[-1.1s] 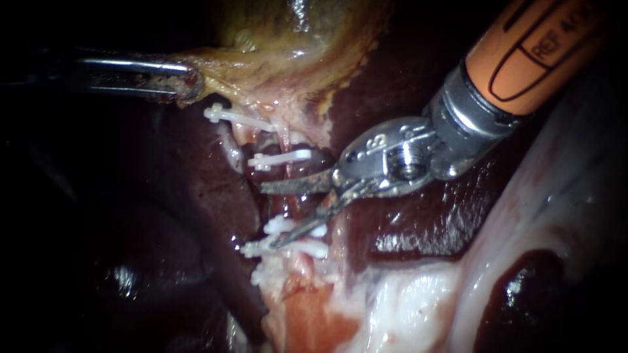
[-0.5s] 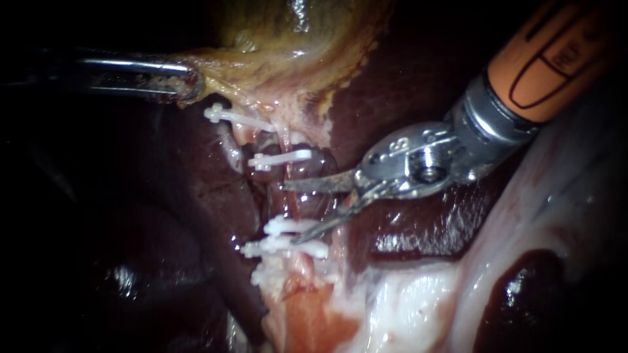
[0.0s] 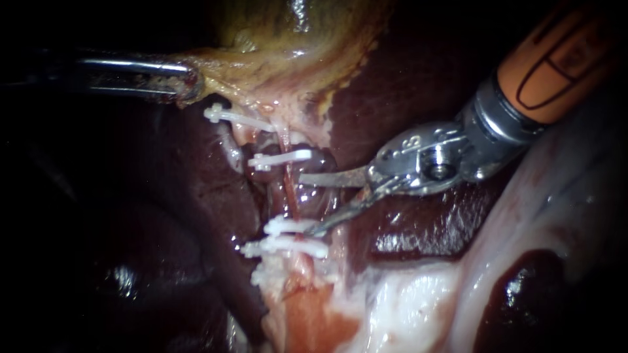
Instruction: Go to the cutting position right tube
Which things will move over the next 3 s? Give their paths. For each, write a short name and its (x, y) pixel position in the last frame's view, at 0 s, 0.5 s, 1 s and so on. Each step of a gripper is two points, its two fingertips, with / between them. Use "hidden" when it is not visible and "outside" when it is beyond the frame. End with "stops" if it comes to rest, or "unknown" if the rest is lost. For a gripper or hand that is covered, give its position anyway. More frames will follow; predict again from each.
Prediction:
thin red tube: (290, 194) (290, 194) (289, 193) (284, 189) (280, 187) (283, 190) (274, 195)
white surgical clip: (281, 159) (281, 159) (279, 158) (273, 154) (272, 152) (275, 157) (264, 166)
white surgical clip: (295, 227) (295, 227) (294, 226) (288, 223) (284, 223) (287, 227) (281, 236)
white surgical clip: (296, 245) (296, 245) (294, 244) (288, 240) (284, 239) (287, 245) (283, 255)
right gripper: (298, 179)/(305, 237) (286, 184)/(293, 237) (270, 183)/(272, 235) (253, 181)/(251, 231) (239, 177)/(236, 223) (229, 177)/(224, 221) (212, 187)/(212, 233)

